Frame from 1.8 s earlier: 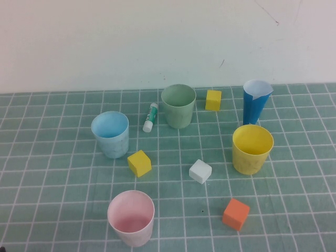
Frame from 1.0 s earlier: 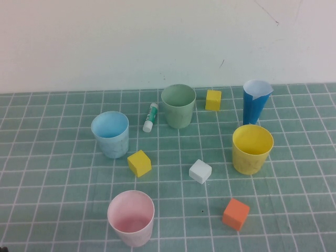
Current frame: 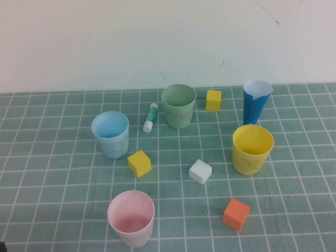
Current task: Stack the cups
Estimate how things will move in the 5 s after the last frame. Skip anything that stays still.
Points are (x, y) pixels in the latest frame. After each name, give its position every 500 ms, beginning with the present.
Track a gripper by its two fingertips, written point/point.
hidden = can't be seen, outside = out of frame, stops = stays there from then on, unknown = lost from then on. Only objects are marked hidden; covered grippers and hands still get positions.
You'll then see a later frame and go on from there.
pink cup: (131, 218) (131, 218) (131, 218) (131, 218) (131, 218) (132, 215) (132, 212) (129, 191) (120, 143) (114, 120) (112, 130)
robot's left gripper: outside outside outside outside (65, 186)/(66, 187) (92, 179)/(107, 183) (118, 199)/(128, 209) (131, 167)/(132, 167) (98, 83)/(99, 83) (102, 105)/(102, 106) (95, 92)/(106, 97)

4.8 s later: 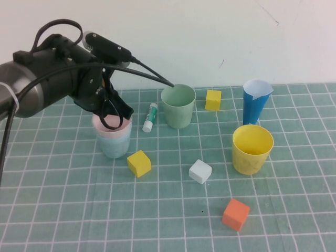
yellow cup: (253, 149) (253, 149) (253, 149) (253, 149) (253, 149) (251, 149) (220, 119) (180, 80) (182, 91) (175, 99) (186, 103)
robot's left gripper: (101, 103)/(108, 106) (81, 39)/(82, 39) (18, 79)/(18, 79) outside outside outside/(0, 214) stops
robot's right gripper: outside outside (295, 173)/(295, 173) (260, 140)/(260, 140) (257, 133)/(265, 121) (256, 143)/(260, 138) (224, 125)/(225, 123) (182, 57)/(183, 55) (187, 75)/(188, 74) (182, 84)/(193, 70) (185, 99)/(189, 94)

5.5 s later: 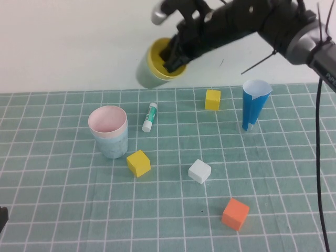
yellow cup: (163, 61) (140, 83) (117, 106) (110, 114) (106, 119) stops
green cup: (159, 65) (138, 88) (117, 111) (110, 119) (108, 124) stops
robot's left gripper: (1, 212)/(1, 212) (1, 212)/(1, 212) (1, 211)/(1, 211) outside outside outside (9, 207)/(9, 207) (8, 205)/(8, 205) (11, 212)/(11, 212) (3, 225)/(3, 225) outside
robot's right gripper: (161, 57)/(163, 55) (111, 93)/(112, 90) (114, 99)/(116, 94) (110, 88)/(115, 76) outside outside outside outside stops

